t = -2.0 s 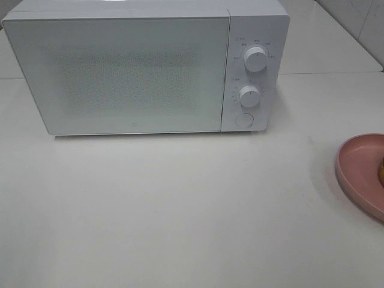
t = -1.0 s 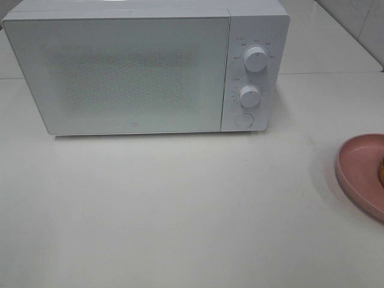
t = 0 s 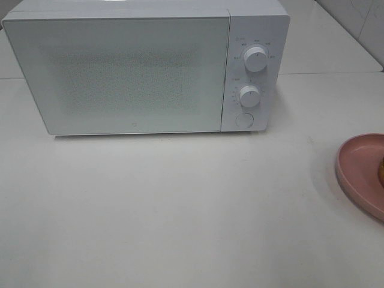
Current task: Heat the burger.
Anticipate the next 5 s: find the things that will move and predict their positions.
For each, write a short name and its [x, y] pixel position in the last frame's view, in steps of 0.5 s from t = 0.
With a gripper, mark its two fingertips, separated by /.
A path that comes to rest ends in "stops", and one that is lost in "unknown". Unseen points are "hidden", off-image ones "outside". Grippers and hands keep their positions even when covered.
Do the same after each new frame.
black robot gripper: outside outside outside [342, 64]/[348, 64] [295, 83]/[301, 83] [262, 109]/[267, 109] [239, 116]/[245, 116] [253, 111]/[259, 113] [252, 125]/[256, 129] [248, 140]/[250, 145] [248, 142]/[250, 147]

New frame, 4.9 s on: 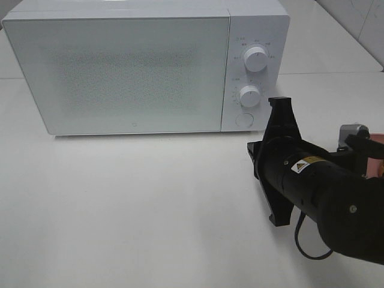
white microwave door: [125, 76] [125, 76] [125, 76] [125, 76] [125, 76] [125, 76] [125, 76] [125, 76] [123, 84] [109, 107] [83, 129]
black robot gripper: [248, 143]/[250, 149] [246, 136]/[247, 142] [246, 124]/[247, 129] [243, 121]/[245, 125] [245, 118]/[246, 123] [246, 117]/[246, 122] [244, 118]/[245, 123] stops

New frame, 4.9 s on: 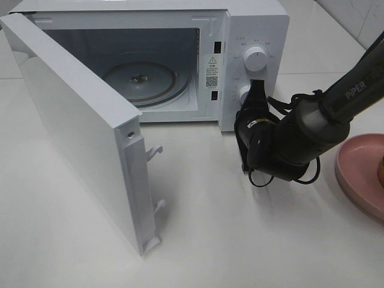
white microwave door: [85, 128] [79, 133] stops
black robot gripper: [242, 118]/[243, 122] [242, 118]/[243, 122] [242, 116]/[243, 120] [241, 113]/[243, 118] [242, 112]/[243, 117] [240, 121]/[243, 126] [249, 137]/[253, 140] [274, 157]/[280, 156] [290, 174]/[303, 170] [312, 177]/[337, 168] [352, 173]/[376, 160]

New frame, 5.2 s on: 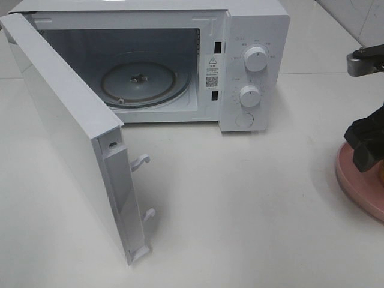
pink plate: [383, 179] [383, 179] [383, 179] [383, 179] [383, 179] [383, 179] [383, 177] [383, 171] [383, 166] [383, 165] [383, 170]
black robot gripper: [361, 171]/[383, 156] [350, 181]/[383, 164] [334, 190]/[380, 175] [323, 196]/[366, 182] [333, 197]/[360, 186] [342, 197]/[355, 189] [349, 195]/[356, 188] [359, 192]/[367, 185] [363, 189]/[371, 182] [370, 197]/[376, 189] [377, 203]/[380, 195]

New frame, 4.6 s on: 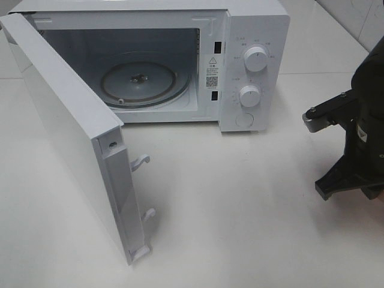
pink plate: [383, 165] [383, 171] [383, 176] [382, 179] [381, 182] [376, 183] [366, 181] [344, 177] [321, 173] [297, 177] [266, 183]
burger: hidden hidden hidden hidden [383, 166] [383, 165] [380, 161] [355, 153] [328, 147] [291, 146] [255, 148]
black robot gripper: [371, 199]/[377, 191] [378, 204]/[381, 196] [383, 210]/[383, 202] [382, 218]/[382, 209] [379, 225]/[381, 216] [376, 228]/[378, 218] [371, 226]/[373, 217] [360, 222]/[362, 212] [346, 218]/[348, 208] [332, 222]/[334, 212] [309, 227]/[311, 217]

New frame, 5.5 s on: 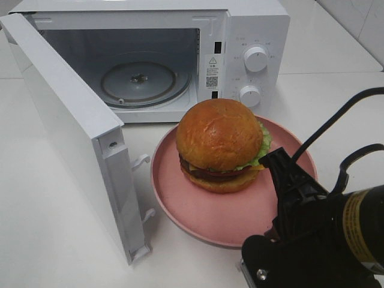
pink plate: [234, 179] [238, 174] [241, 169] [245, 165] [244, 160] [229, 147] [210, 136] [195, 126] [181, 122] [166, 117] [153, 113]
burger: [221, 145] [226, 142] [230, 139] [234, 136] [234, 131] [221, 119] [203, 110] [189, 100] [176, 96] [163, 91] [151, 88]
black robot gripper: [284, 223]/[286, 213] [289, 213]/[291, 204] [294, 203]/[296, 194] [299, 195]/[301, 186] [299, 189]/[301, 180] [281, 174]/[283, 165] [258, 160]/[260, 152] [238, 148]/[240, 140] [219, 142]/[221, 134] [200, 137]/[202, 129] [182, 131]/[184, 124]

